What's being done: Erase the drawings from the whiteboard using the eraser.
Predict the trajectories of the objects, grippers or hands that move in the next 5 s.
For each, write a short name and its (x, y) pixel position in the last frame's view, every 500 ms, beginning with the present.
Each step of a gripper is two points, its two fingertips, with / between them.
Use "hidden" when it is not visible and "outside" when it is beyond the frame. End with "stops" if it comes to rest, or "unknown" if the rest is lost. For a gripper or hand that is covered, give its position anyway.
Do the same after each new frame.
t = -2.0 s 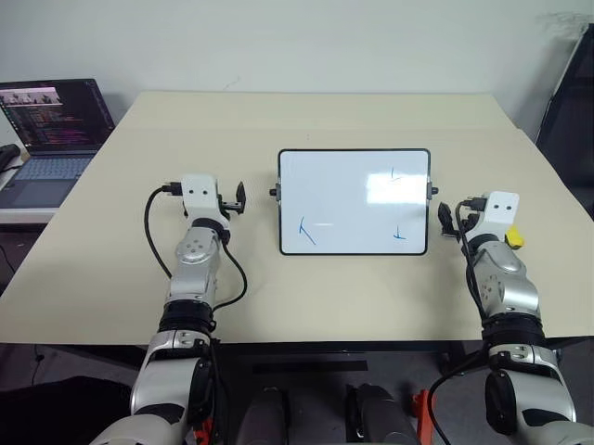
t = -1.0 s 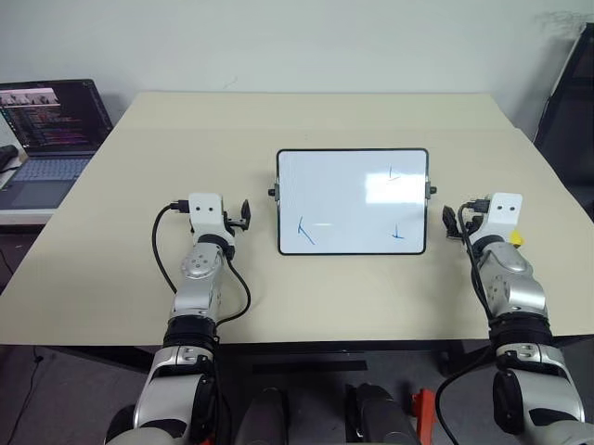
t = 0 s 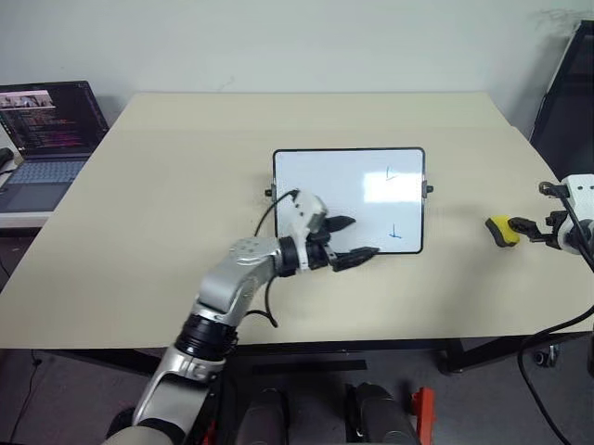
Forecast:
left gripper: (380, 249)/(356, 221) (389, 258)/(366, 227) (398, 266)/(376, 233) (399, 270)/(377, 236) (397, 272)/(376, 239) (396, 273)/(376, 240) (397, 274)/(376, 241) (400, 277)/(379, 243) (406, 280)/(385, 245) (403, 284)/(382, 249) (403, 284)/(382, 249)
right gripper: (508, 222)/(539, 210) (498, 228)/(528, 216) (487, 233)/(516, 221) (485, 228)/(515, 222) (484, 225)/(512, 221) (480, 226)/(508, 222) (480, 225)/(508, 221) (479, 228)/(506, 221) (483, 229)/(510, 218) (484, 230)/(510, 218) (475, 231)/(502, 218)

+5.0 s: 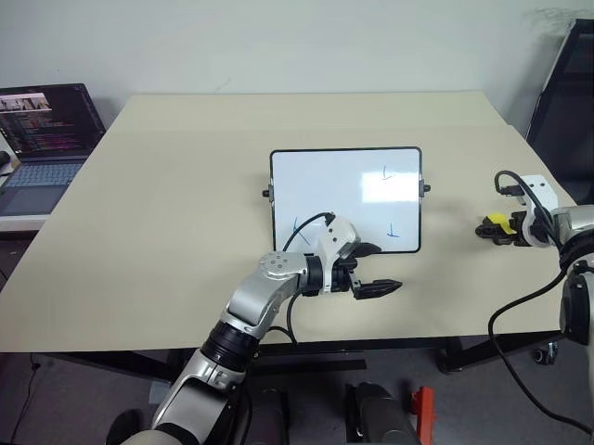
yellow and black eraser: (499, 228) (495, 228) (491, 229) (489, 229) (489, 229) (489, 229) (488, 228) (487, 228) (486, 227) (486, 227) (482, 222)
right gripper: (475, 231)/(502, 218) (478, 233)/(504, 222) (481, 235)/(507, 226) (482, 233)/(507, 226) (478, 230)/(505, 225) (476, 232)/(506, 231) (473, 231)/(504, 229) (469, 228)/(499, 224) (467, 223)/(494, 217) (477, 233)/(495, 223) (476, 228)/(488, 219)

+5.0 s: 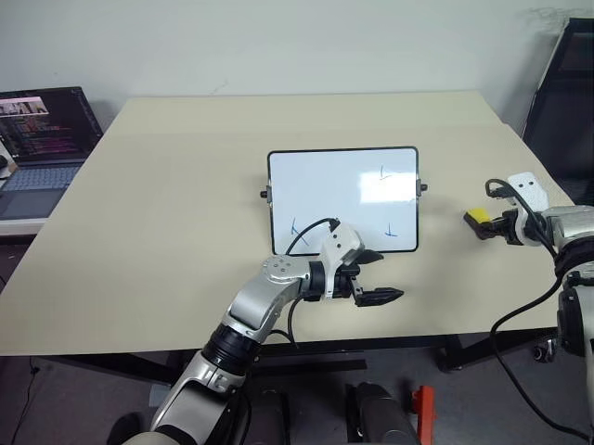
yellow and black eraser: (482, 222) (421, 206) (345, 186) (312, 220) (306, 211) (313, 207) (321, 202) (330, 197) (430, 178) (476, 203) (476, 203)
left gripper: (405, 292)/(384, 257) (339, 286)/(317, 254) (257, 278)/(234, 249) (263, 273)/(238, 244) (275, 273)/(251, 242) (279, 268)/(255, 237) (282, 262)/(258, 232) (285, 256)/(262, 226) (304, 228)/(282, 192) (293, 247)/(276, 207) (290, 241)/(272, 200)
right gripper: (476, 228)/(488, 219) (415, 213)/(427, 202) (339, 195)/(351, 180) (308, 226)/(314, 212) (303, 219)/(308, 204) (309, 215)/(315, 200) (317, 209)/(326, 196) (326, 204)/(336, 191) (427, 190)/(439, 172) (474, 216)/(485, 197) (474, 216)/(485, 197)

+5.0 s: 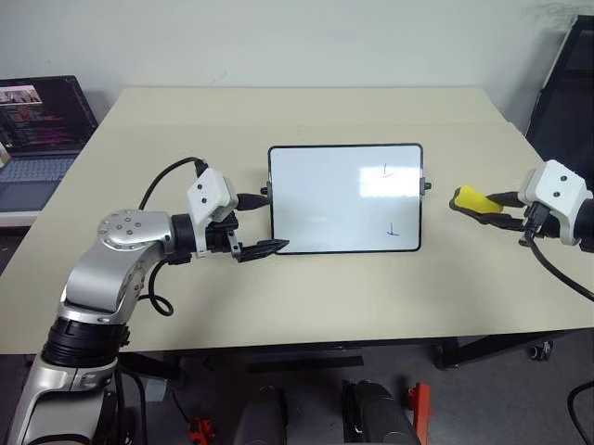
yellow and black eraser: (476, 203) (470, 192) (449, 157) (390, 152) (399, 156) (378, 202) (387, 179) (457, 236) (461, 232) (461, 228) (456, 223)
left gripper: (290, 241)/(272, 200) (285, 235)/(267, 194) (285, 230)/(266, 191) (289, 233)/(271, 193) (288, 239)/(270, 199) (288, 241)/(269, 202) (289, 242)/(270, 203) (288, 251)/(270, 211) (285, 254)/(269, 215) (285, 250)/(268, 212) (283, 241)/(265, 201)
right gripper: (474, 216)/(485, 197) (468, 205)/(480, 186) (448, 172)/(460, 151) (385, 160)/(398, 146) (394, 164)/(407, 149) (373, 209)/(384, 195) (384, 191)/(395, 172) (455, 248)/(465, 230) (459, 244)/(468, 225) (458, 240)/(467, 222) (453, 235)/(463, 217)

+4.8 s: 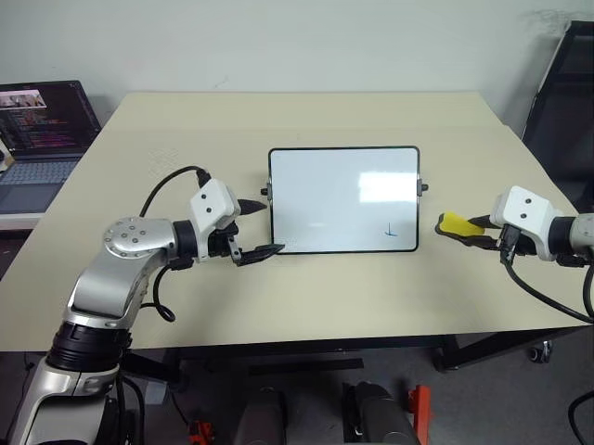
yellow and black eraser: (460, 227) (449, 217) (441, 215) (415, 205) (397, 217) (392, 240) (436, 168) (487, 236) (494, 247) (490, 249) (488, 249)
left gripper: (285, 245)/(267, 206) (280, 235)/(262, 195) (270, 230)/(251, 188) (271, 232)/(253, 191) (271, 235)/(254, 195) (273, 235)/(255, 195) (294, 237)/(277, 195) (358, 267)/(347, 223) (355, 273)/(344, 229) (354, 272)/(342, 229) (326, 233)/(304, 195)
right gripper: (458, 239)/(467, 221) (446, 229)/(457, 210) (438, 228)/(448, 210) (412, 215)/(422, 199) (394, 225)/(403, 210) (390, 249)/(397, 233) (436, 184)/(449, 165) (485, 242)/(497, 233) (491, 249)/(502, 240) (478, 256)/(502, 245) (479, 203)/(514, 188)

